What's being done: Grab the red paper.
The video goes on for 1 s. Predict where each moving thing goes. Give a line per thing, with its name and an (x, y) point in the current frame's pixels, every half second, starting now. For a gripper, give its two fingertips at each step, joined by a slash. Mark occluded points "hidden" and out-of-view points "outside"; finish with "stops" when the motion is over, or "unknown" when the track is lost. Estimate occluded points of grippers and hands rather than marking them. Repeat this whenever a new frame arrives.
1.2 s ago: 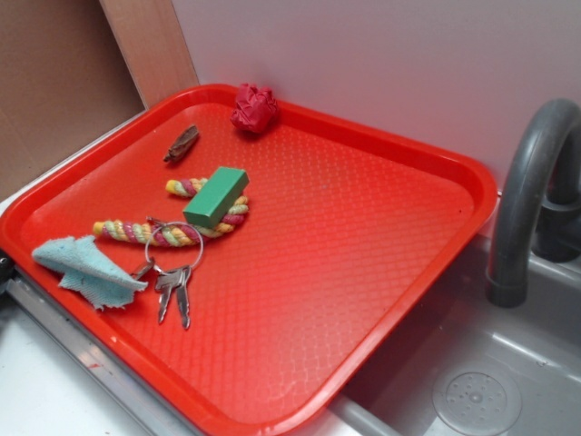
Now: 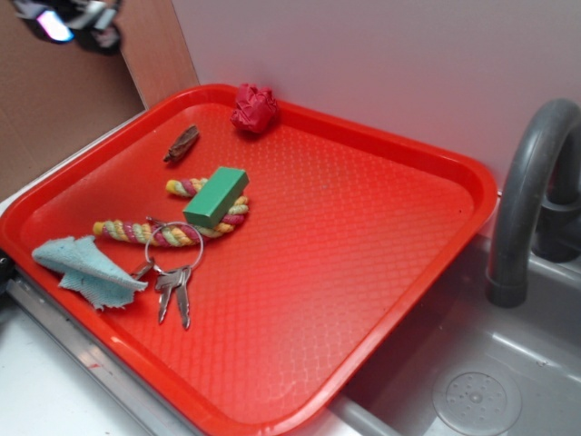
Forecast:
robot's right gripper: (47, 22)/(90, 26) (164, 68)/(209, 75) (206, 94)/(251, 103)

